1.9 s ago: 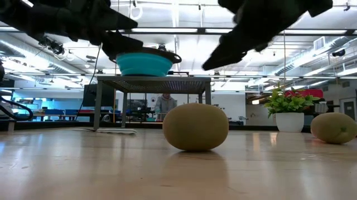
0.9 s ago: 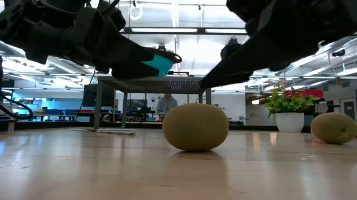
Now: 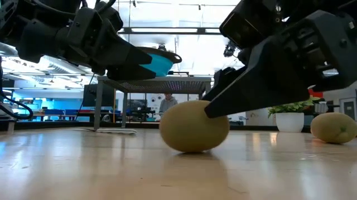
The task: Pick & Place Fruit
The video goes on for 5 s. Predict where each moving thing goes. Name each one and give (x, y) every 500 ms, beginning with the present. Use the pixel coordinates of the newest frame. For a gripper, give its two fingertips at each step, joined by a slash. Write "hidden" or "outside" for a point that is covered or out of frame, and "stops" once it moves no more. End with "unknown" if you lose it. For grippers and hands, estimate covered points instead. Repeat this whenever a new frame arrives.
brown kiwi fruit: (194, 126) (192, 127) (185, 125) (190, 99) (205, 56) (193, 56) (181, 56) (174, 57) (175, 59) stops
robot's left gripper: (156, 76)/(152, 62) (156, 76)/(152, 62) (154, 79)/(151, 67) (154, 80)/(151, 67) (158, 70)/(152, 53) (170, 67)/(171, 74) (167, 68)/(171, 78) (163, 63)/(166, 78) (164, 62)/(165, 79) (169, 59)/(167, 75) (173, 52)/(171, 70)
robot's right gripper: (209, 112)/(192, 114) (205, 116)/(192, 115) (194, 126)/(184, 123) (195, 87)/(185, 93) (209, 50)/(209, 55) (199, 51)/(201, 59) (186, 50)/(191, 60) (178, 48)/(182, 62) (179, 50)/(182, 63) (180, 55)/(184, 67) (179, 50)/(182, 64)

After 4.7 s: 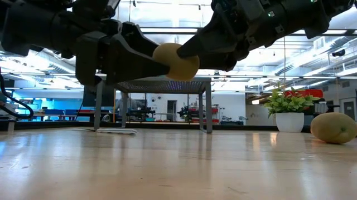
brown kiwi fruit: (176, 62) (175, 60) (174, 58) (173, 57) (173, 58) (172, 57) (173, 57) (172, 60) (170, 59) (160, 51) (145, 39)
robot's left gripper: (171, 56)/(170, 70) (177, 42)/(176, 64) (178, 45)/(174, 73) (178, 47)/(174, 72) (177, 49)/(175, 69) (176, 52)/(175, 68) (177, 53)/(175, 66) (176, 55)/(174, 70) (172, 59)/(173, 67) (157, 25)/(167, 26) (131, 10)/(141, 6)
robot's right gripper: (180, 53)/(183, 65) (179, 51)/(182, 64) (179, 48)/(181, 63) (177, 48)/(180, 63) (177, 48)/(180, 63) (177, 47)/(180, 63) (177, 46)/(179, 62) (176, 44)/(180, 63) (199, 34)/(201, 52) (208, 56)/(212, 66) (208, 54)/(211, 65)

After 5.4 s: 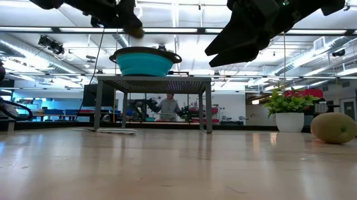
brown kiwi fruit: (334, 128) (334, 128) (334, 128) (334, 128) (334, 127) (332, 126) (327, 126) (326, 127) (327, 128) (326, 127) (319, 123)
robot's left gripper: (131, 27)/(142, 25) (137, 26)/(149, 22) (144, 8)/outside (153, 39)/(158, 24) (167, 66)/(174, 57) (168, 67)/(175, 58) (172, 65)/(179, 58) (174, 65)/(180, 59) (173, 68)/(179, 62) (172, 69)/(179, 63) (171, 71)/(178, 66)
robot's right gripper: (207, 53)/(211, 65) (208, 57)/(212, 68) (212, 59)/(214, 70) (277, 70)/(266, 85) (335, 106)/(325, 111) (329, 110)/(324, 112) (312, 103)/(308, 108) (322, 111)/(311, 107) (337, 127)/(316, 121) (331, 135)/(313, 127) (327, 134)/(315, 128)

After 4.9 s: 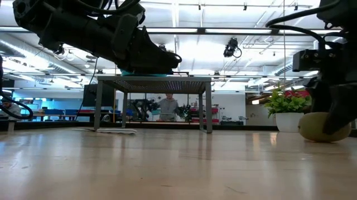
brown kiwi fruit: (325, 127) (297, 105) (247, 57) (214, 48) (190, 52) (184, 44) (183, 43) (185, 48) (188, 54) (189, 60) (190, 61)
robot's left gripper: (171, 71)/(178, 66) (172, 70)/(178, 65) (177, 28)/(173, 28) (178, 14)/(165, 36) (178, 17)/(162, 46) (184, 18)/(167, 49) (188, 26)/(172, 55) (189, 28)/(173, 54) (206, 47)/(194, 79) (204, 45)/(194, 74) (203, 48)/(195, 71)
robot's right gripper: (327, 133)/(313, 128) (305, 116)/(294, 118) (236, 43)/(233, 57) (212, 43)/(207, 60) (185, 43)/(182, 63) (181, 32)/(177, 55) (181, 30)/(177, 54) (182, 34)/(178, 56) (186, 47)/(182, 67) (187, 50)/(183, 70) (188, 52)/(183, 71)

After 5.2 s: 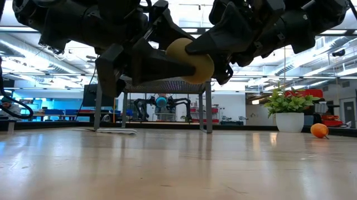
brown kiwi fruit: (190, 61) (187, 69) (182, 74) (178, 80) (173, 84) (169, 80) (167, 78) hidden hidden hidden hidden
robot's left gripper: (203, 48)/(195, 70) (200, 57)/(192, 78) (198, 63)/(188, 85) (193, 72)/(183, 96) (186, 71)/(178, 96) (181, 69)/(176, 92) (175, 57)/(174, 78) outside/(174, 2) (145, 21)/(156, 24) (143, 37)/(155, 37) (143, 38)/(158, 39)
robot's right gripper: (188, 51)/(183, 71) (190, 48)/(183, 73) (193, 49)/(184, 75) (192, 56)/(184, 78) (205, 56)/(198, 75) (212, 43)/(206, 63) (223, 36)/(215, 56) (223, 35)/(215, 56) (202, 19)/(202, 36) (202, 29)/(206, 44) (204, 33)/(207, 48)

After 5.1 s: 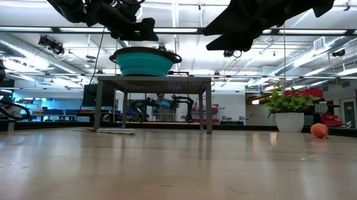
robot's left gripper: (143, 38)/(158, 39) (148, 17)/(162, 13) outside outside outside outside outside (160, 5)/outside (144, 21)/outside (143, 40)/(138, 21) (145, 50)/(143, 33)
robot's right gripper: (204, 33)/(207, 48) (204, 33)/(207, 48) (210, 40)/(216, 52) (222, 22)/(226, 32) (213, 19)/(219, 25) (211, 28)/(217, 32) (219, 36)/(224, 44) (265, 54)/(263, 64) (336, 84)/(328, 90) (335, 118)/(340, 113) (313, 113)/(328, 109)

